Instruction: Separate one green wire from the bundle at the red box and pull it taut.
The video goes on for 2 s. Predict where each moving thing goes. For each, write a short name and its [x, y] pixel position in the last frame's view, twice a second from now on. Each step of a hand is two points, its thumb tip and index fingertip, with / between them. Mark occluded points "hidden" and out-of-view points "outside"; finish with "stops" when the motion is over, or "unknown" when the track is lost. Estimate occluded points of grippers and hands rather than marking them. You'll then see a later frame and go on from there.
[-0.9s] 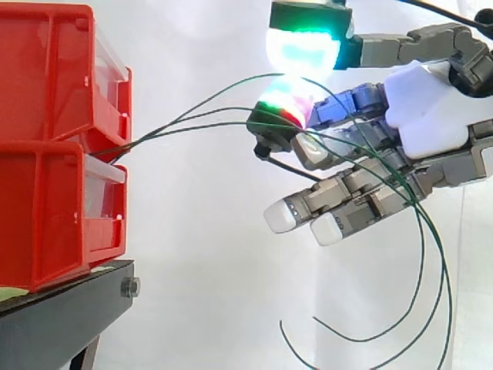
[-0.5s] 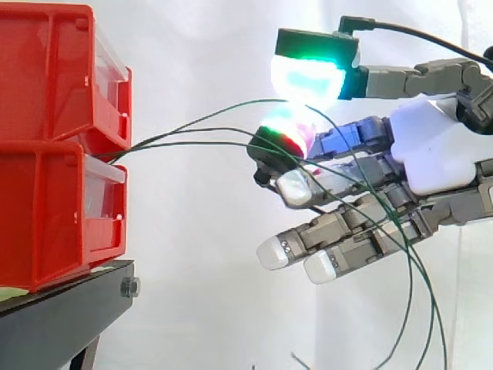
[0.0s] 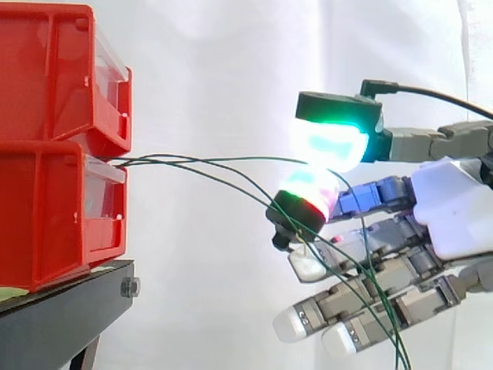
green wire: [316, 165] [303, 211] [301, 226] [300, 231] [300, 231]
green wire: [283, 214] [272, 230] stops
green wire: [290, 218] [274, 240] [275, 244] stops
five-fingered robot hand: [317, 154]/[317, 176] [340, 210]/[337, 232] [349, 232]/[345, 251] [352, 241]/[348, 259] [352, 241]/[348, 260]

